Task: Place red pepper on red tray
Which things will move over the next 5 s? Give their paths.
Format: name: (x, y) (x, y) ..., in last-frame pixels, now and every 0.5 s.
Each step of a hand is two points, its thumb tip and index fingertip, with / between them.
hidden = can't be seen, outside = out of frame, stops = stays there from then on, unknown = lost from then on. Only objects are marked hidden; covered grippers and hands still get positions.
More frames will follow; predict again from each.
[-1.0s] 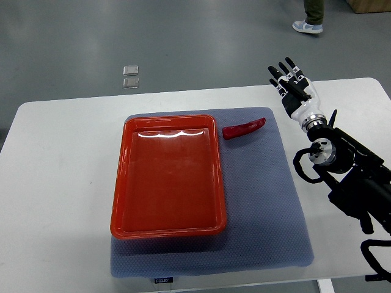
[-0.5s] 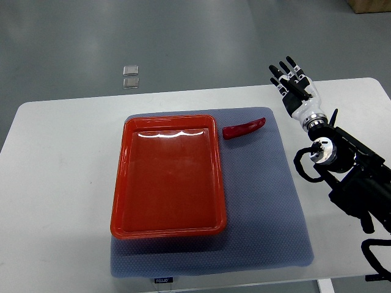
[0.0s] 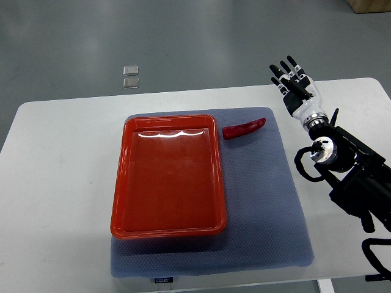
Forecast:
red pepper: (244, 129) (244, 129) (244, 129) (244, 129) (244, 129) (244, 129) (244, 129) (244, 127) (245, 125) (227, 107) (174, 126)
white and black robot hand: (283, 79)/(289, 57) (288, 71)/(294, 48) (274, 69)/(280, 38) (265, 102)/(255, 71) (256, 136)/(230, 104) (254, 136)/(231, 109) (246, 142)/(223, 118) (247, 137)/(228, 118) (248, 133)/(233, 118) (230, 115)/(215, 101) (179, 133)/(160, 116)

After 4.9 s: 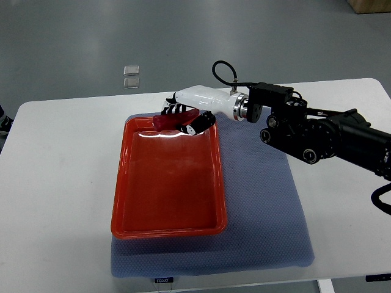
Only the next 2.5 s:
red pepper: (175, 120) (167, 150) (161, 170) (159, 174) stops
white and black robot hand: (181, 129)/(162, 113) (173, 149)/(151, 130) (174, 150)/(150, 121) (196, 124)/(177, 85) (232, 98)/(225, 66) (269, 73)/(274, 47)

